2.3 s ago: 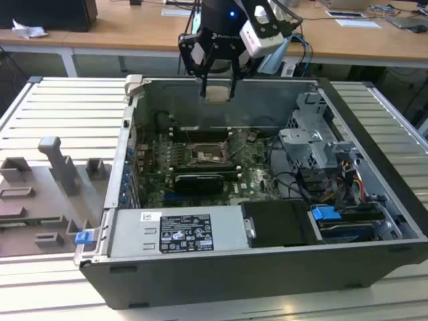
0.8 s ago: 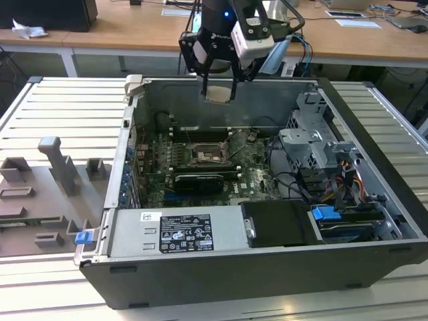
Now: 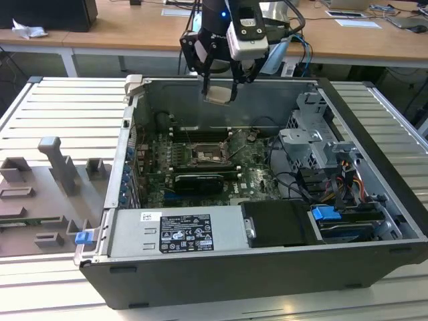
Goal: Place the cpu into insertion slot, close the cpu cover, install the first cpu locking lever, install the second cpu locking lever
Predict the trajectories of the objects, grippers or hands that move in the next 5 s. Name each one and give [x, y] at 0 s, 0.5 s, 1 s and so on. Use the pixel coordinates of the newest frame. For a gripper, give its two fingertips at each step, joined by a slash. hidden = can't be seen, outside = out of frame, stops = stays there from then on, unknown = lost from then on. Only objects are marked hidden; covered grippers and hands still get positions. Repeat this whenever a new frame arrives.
gripper: [231, 100]/[208, 95] [232, 101]/[209, 95] [232, 102]/[210, 95] [232, 103]/[211, 95] [233, 103]/[211, 96] [233, 104]/[212, 96] [233, 105]/[212, 96] [233, 106]/[213, 97] stops

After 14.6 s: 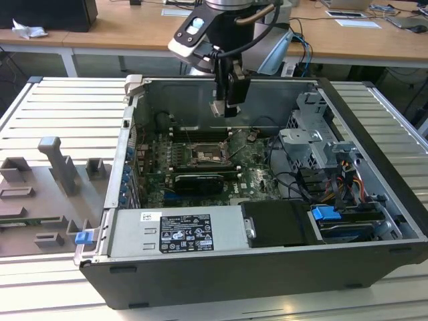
silver square CPU: [225, 108] [225, 108] [225, 109] [225, 110] [225, 110] [225, 111] [225, 114] [224, 119] [223, 122] [223, 126] [222, 130]
gripper: [230, 118]/[223, 103] [229, 118]/[223, 104] [229, 118]/[223, 104] [229, 119]/[224, 104] [229, 119]/[224, 105] [228, 121]/[225, 106] [227, 124]/[224, 109] [226, 129]/[223, 115] [226, 133]/[223, 118] [226, 136]/[222, 121] [225, 139]/[222, 125]

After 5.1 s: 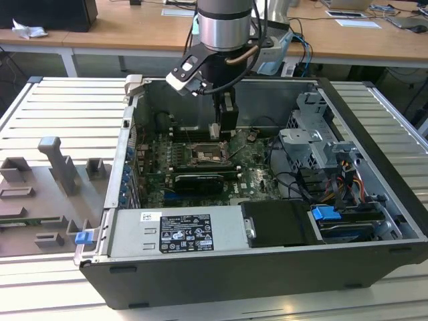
silver square CPU: [221, 130] [221, 133] [220, 135] [220, 137] [219, 138] [217, 141] [216, 143] stops
gripper: [225, 140]/[222, 126] [224, 143]/[221, 128] [223, 145]/[220, 131] [223, 147]/[220, 132] [222, 149]/[219, 135] [220, 152]/[217, 138] [219, 152]/[216, 138] stops

